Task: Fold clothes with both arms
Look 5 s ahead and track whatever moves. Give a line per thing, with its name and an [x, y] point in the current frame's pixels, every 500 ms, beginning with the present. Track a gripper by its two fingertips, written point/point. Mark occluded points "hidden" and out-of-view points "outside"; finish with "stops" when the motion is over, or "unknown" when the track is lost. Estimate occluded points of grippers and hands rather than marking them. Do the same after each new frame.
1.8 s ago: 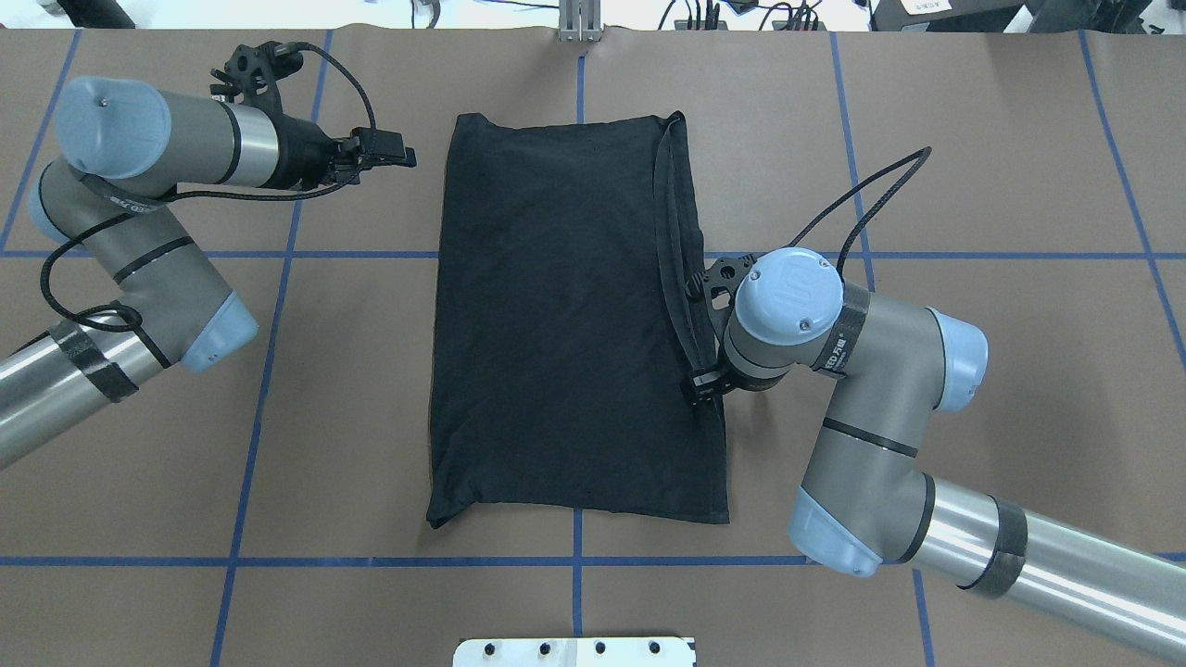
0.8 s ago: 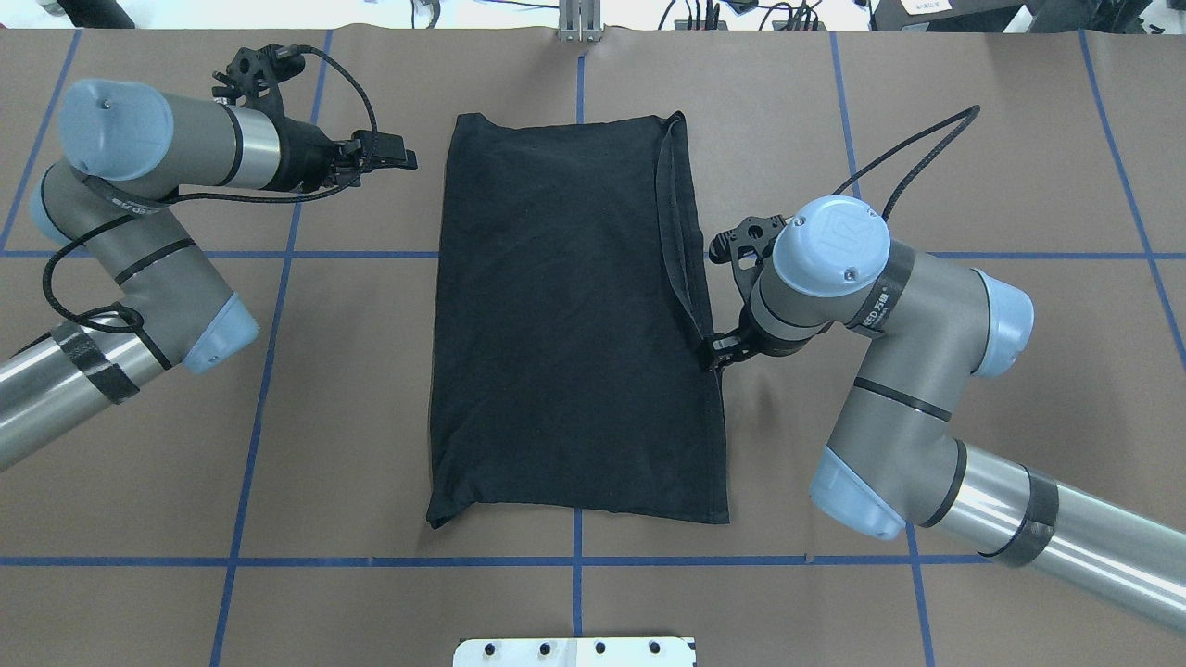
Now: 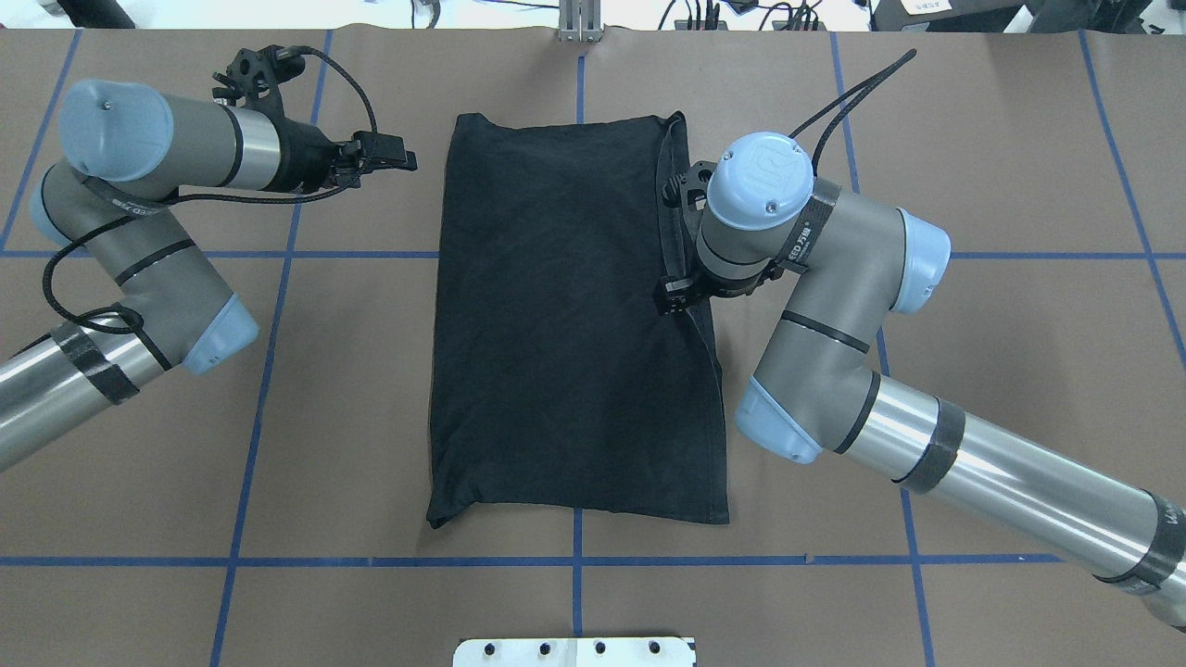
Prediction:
robot's right gripper: [679, 312]/[742, 291] [688, 300]/[748, 281] [715, 278]/[776, 258] [711, 265]/[773, 246] [676, 281]/[738, 260] [673, 306]/[733, 284] [691, 319]/[750, 297] [710, 326]/[769, 304] [722, 318]/[782, 298] [709, 284]/[770, 266] [690, 257]/[752, 239]

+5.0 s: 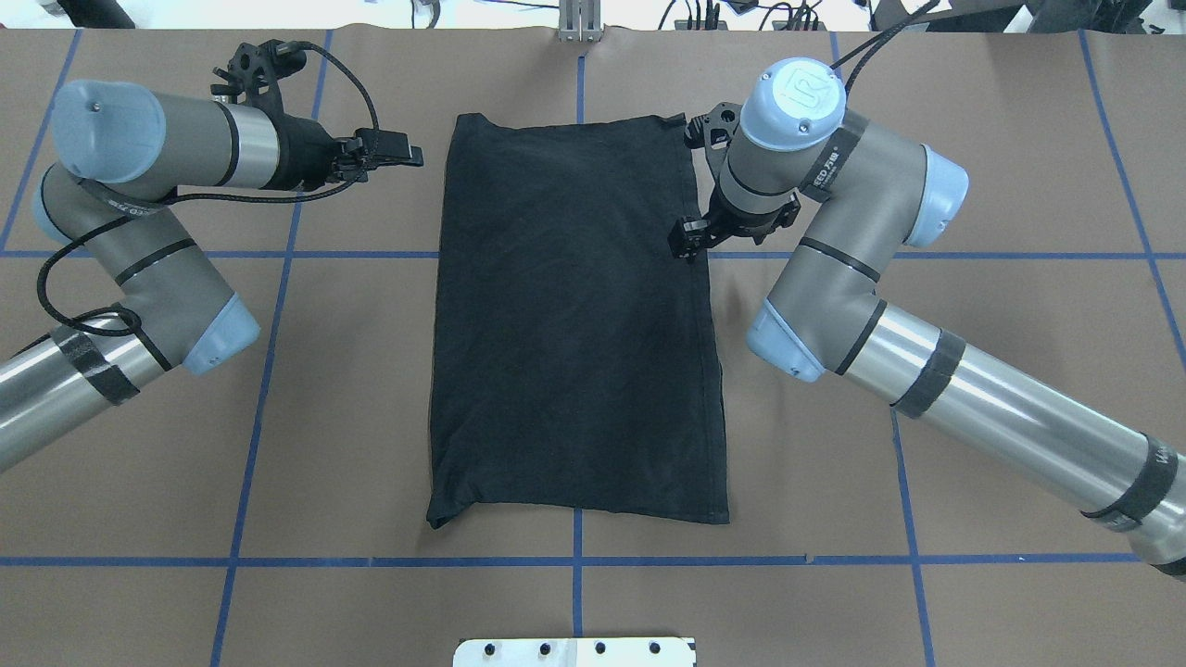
robot's left gripper: [370, 172]/[421, 157] [359, 191]/[410, 176] [347, 261]/[395, 238] [350, 390]/[397, 362] [394, 459]/[446, 429] [431, 496]/[488, 469] [429, 515]/[489, 488] [443, 525]/[488, 506] [456, 509]/[478, 500] [444, 494]/[474, 481] [446, 493]/[469, 482]
robot's right gripper: [693, 260]/[755, 242] [659, 246]/[724, 237] [674, 269]/[744, 271] [681, 292]/[754, 303] [671, 311]/[744, 322] stops

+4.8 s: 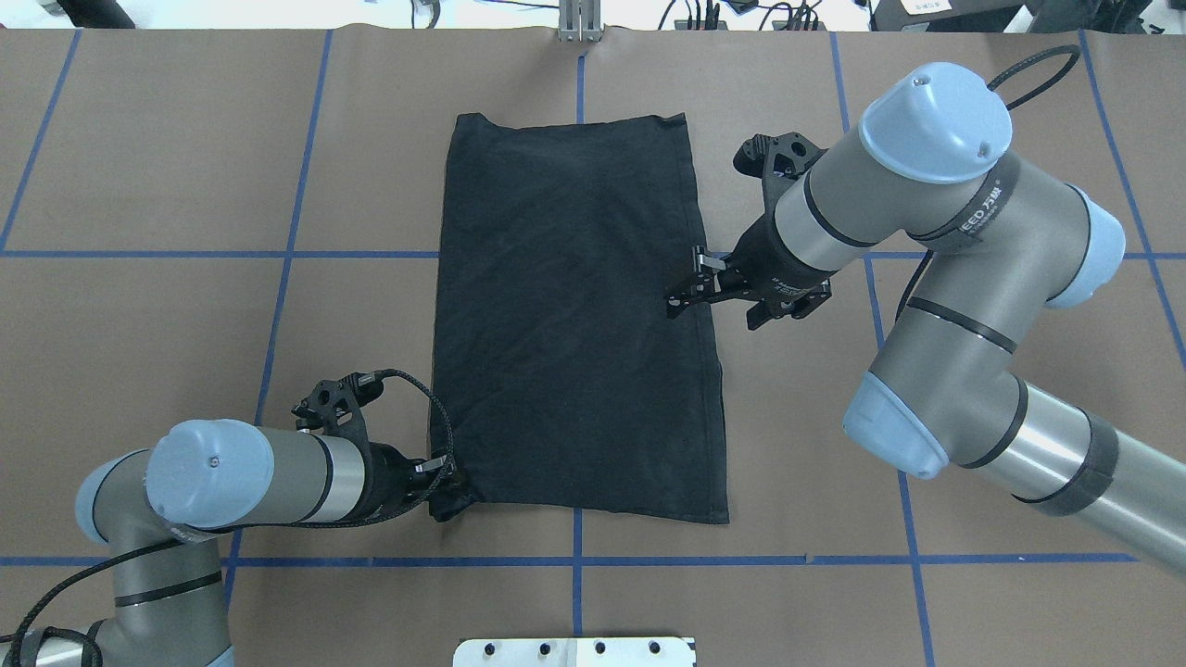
robot's left gripper: [444, 491]/[471, 479] [449, 496]/[469, 488] [459, 490]/[461, 488] [461, 483]/[462, 483] stops
robot's right gripper: [673, 312]/[746, 322] [672, 312]/[746, 322] [671, 317]/[744, 327] [652, 348]/[725, 364] [639, 397]/[711, 413] [658, 433]/[729, 447] [666, 464]/[737, 476] [665, 483]/[737, 493] [665, 487]/[737, 497] [671, 490]/[736, 498] [675, 491]/[736, 500]

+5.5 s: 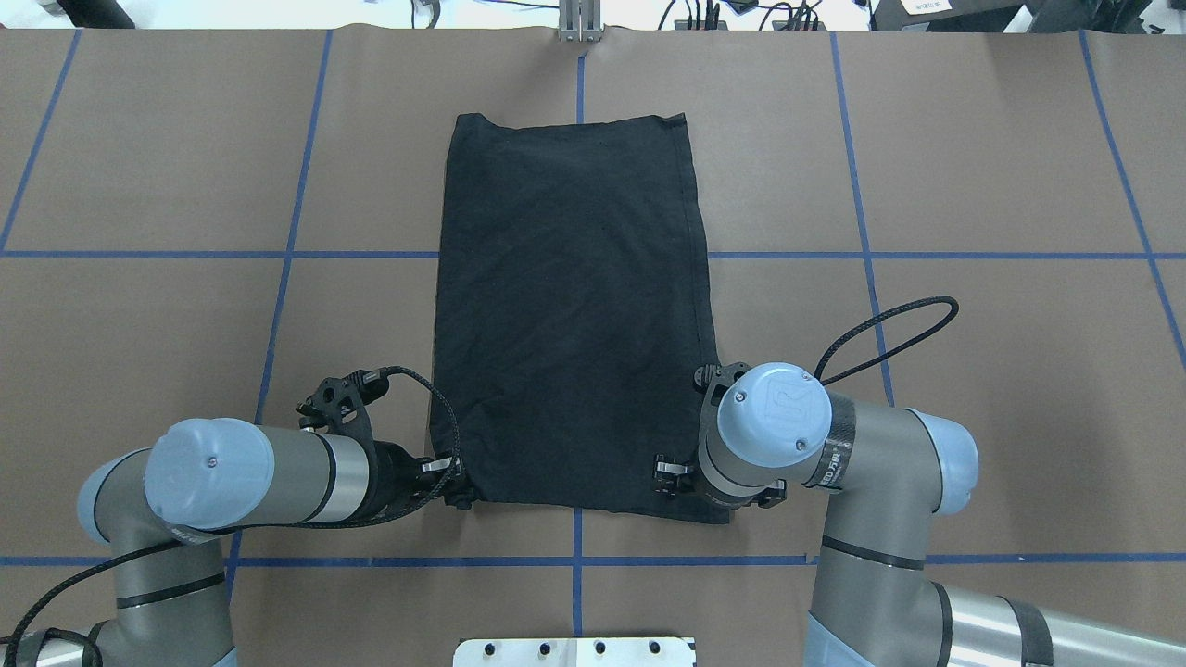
robot's right gripper: [676, 492]/[733, 500] [676, 492]/[731, 500] [678, 494]/[728, 502] [687, 497]/[716, 501] [697, 499]/[700, 499] [698, 502]/[700, 502] [705, 510]/[708, 510] [705, 503]/[707, 503] [702, 495]/[707, 496] [678, 488]/[724, 501] [669, 489]/[735, 508]

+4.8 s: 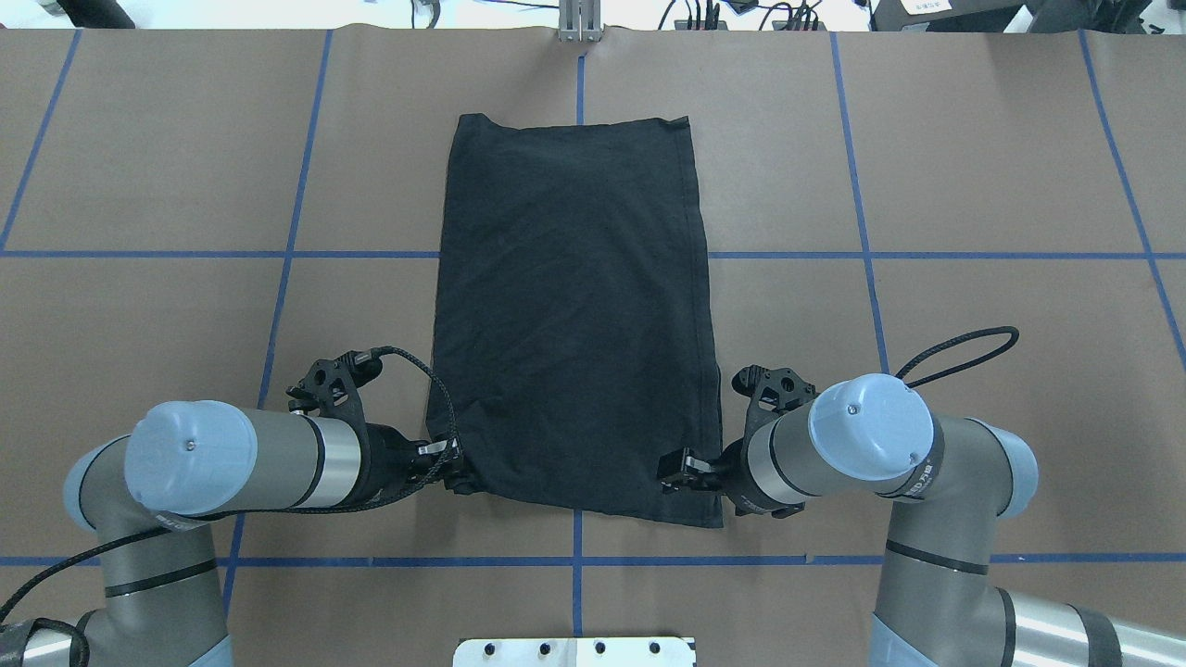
black garment: [576, 322] [576, 322] [576, 322] [576, 322] [576, 322] [576, 322] [576, 322] [576, 322] [576, 322] [576, 322] [587, 344]
robot's right gripper: [670, 485]/[736, 504] [668, 497]/[734, 515] [669, 500]/[735, 518] [659, 497]/[725, 515] [657, 492]/[723, 510] [662, 491]/[728, 510] [666, 494]/[718, 510] [671, 498]/[705, 508] [683, 503]/[685, 503] [688, 504]/[690, 504] [705, 535]/[706, 536]

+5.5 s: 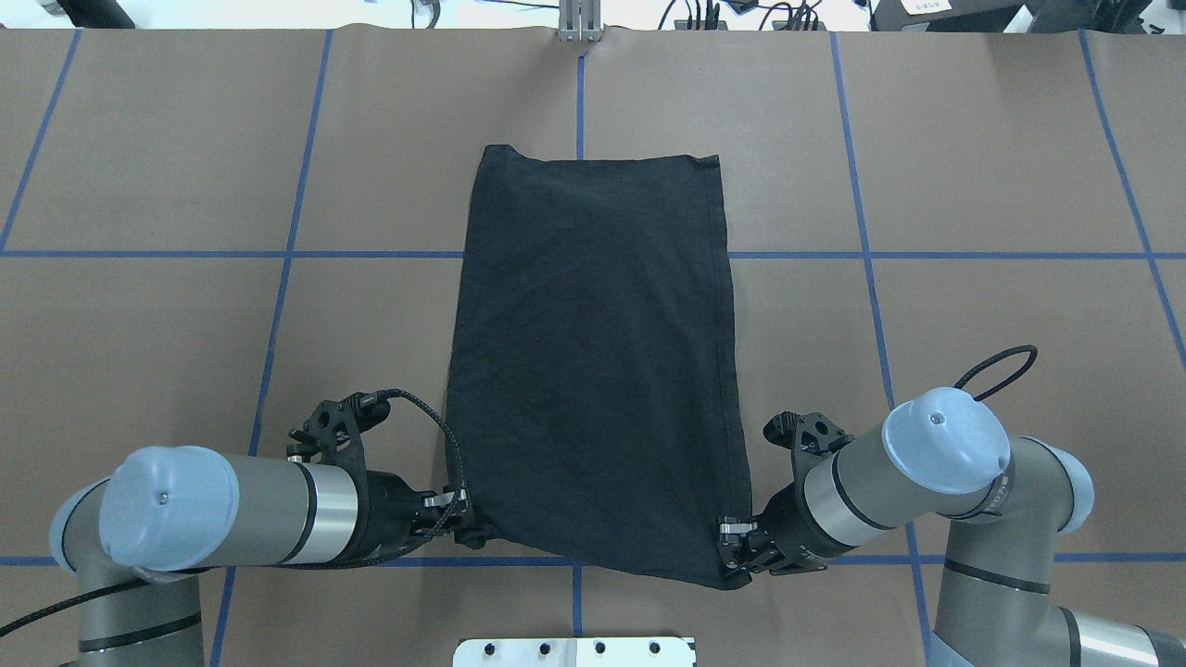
black garment: [599, 369] [599, 360] [599, 352] [599, 333] [599, 301] [596, 283] [583, 262] [579, 247] [577, 232] stops
robot's left gripper: [481, 515]/[482, 515] [493, 557]/[495, 556] [504, 476]/[505, 476] [510, 365]/[512, 364] [476, 274]/[477, 273] [478, 219]/[479, 218] [466, 172]/[467, 171] [478, 145]/[479, 144] [487, 115]/[488, 114] [496, 105]/[496, 104] [513, 100]/[514, 99]
robot's right gripper: [726, 567]/[727, 567] [724, 573]/[725, 574] [725, 513]/[726, 514] [711, 417]/[712, 417] [740, 310]/[741, 311] [729, 227]/[730, 228] [719, 200]/[719, 201] [709, 190]/[710, 191] [704, 182]/[705, 182] [713, 188]/[714, 188] [716, 191]/[717, 191]

